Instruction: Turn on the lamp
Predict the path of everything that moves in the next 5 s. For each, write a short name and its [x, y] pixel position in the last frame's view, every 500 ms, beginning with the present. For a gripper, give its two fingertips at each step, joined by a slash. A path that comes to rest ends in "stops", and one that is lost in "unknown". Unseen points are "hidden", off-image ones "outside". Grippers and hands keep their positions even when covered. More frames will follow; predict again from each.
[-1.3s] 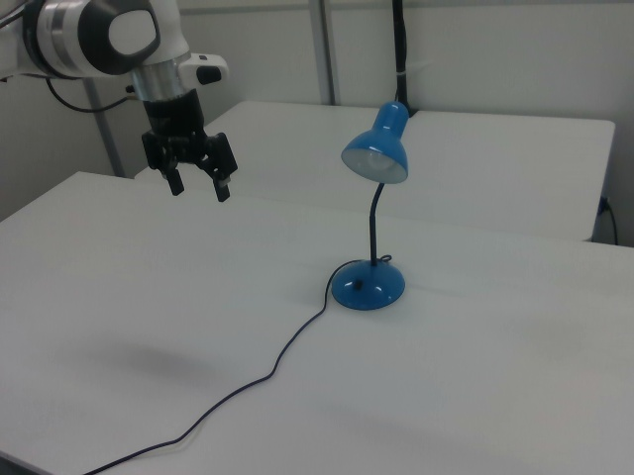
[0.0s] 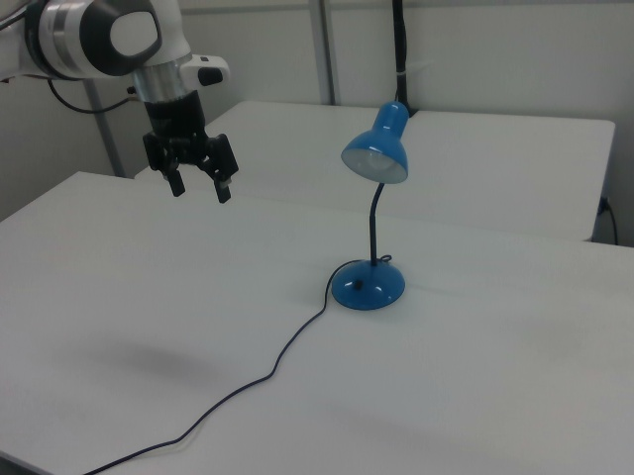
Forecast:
gripper: [225, 200]/[183, 195] [226, 200]/[184, 195] [226, 200]/[184, 195] [226, 200]/[184, 195] [226, 200]/[184, 195] [226, 200]/[184, 195] [218, 206]/[197, 203] [225, 207]/[225, 207] [294, 238]/[294, 237] [334, 279]/[334, 279] [352, 284]/[352, 283]

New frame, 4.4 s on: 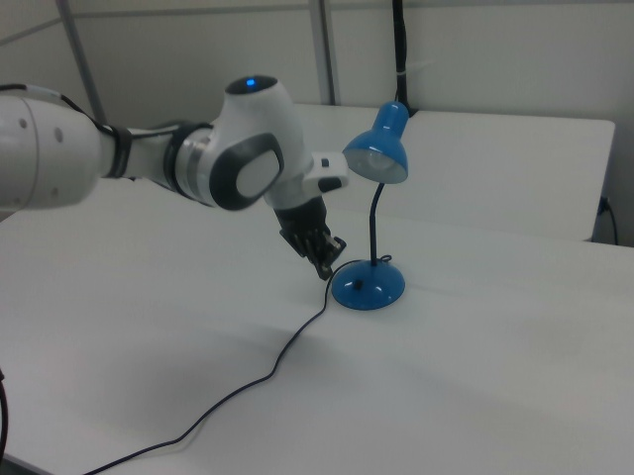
gripper: [327, 275]/[327, 275] [348, 286]/[348, 286] [358, 281]/[357, 280] [363, 280]/[363, 280] [360, 280]/[360, 279] [361, 281]/[361, 281] [366, 278]/[365, 278] [339, 268]/[339, 268] [255, 244]/[255, 244] [233, 217]/[222, 216] [236, 203]/[197, 197]

